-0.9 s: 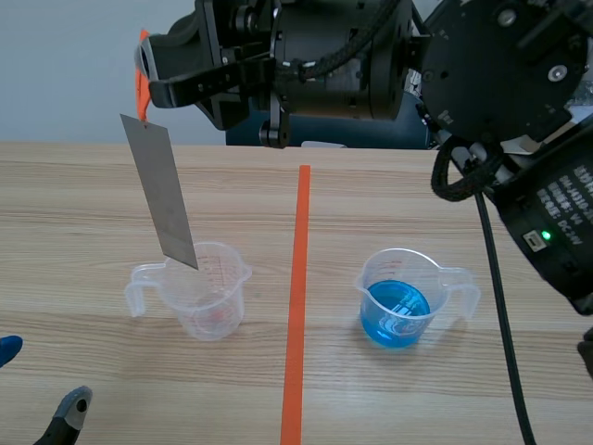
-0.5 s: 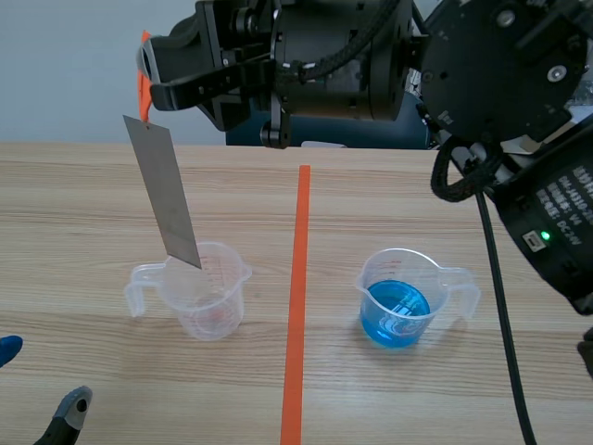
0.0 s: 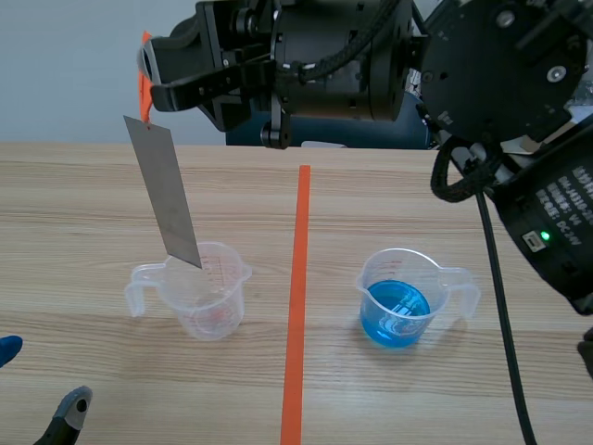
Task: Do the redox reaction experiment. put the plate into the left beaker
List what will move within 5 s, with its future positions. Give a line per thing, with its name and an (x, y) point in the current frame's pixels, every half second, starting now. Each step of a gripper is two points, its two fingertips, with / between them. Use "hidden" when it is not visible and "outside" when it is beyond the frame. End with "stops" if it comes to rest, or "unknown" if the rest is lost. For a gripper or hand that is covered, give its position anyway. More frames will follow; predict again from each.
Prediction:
metal plate with orange tag: (164, 184) (168, 186) (183, 210) (200, 227) (205, 246) (203, 260) (209, 254) (216, 248) stops
right gripper: (142, 59)/(149, 55) (144, 62)/(151, 57) (167, 98)/(174, 93) (192, 128)/(199, 123) (196, 158)/(202, 153) (193, 177)/(199, 172) (168, 180)/(215, 162) (149, 182)/(231, 152) stops

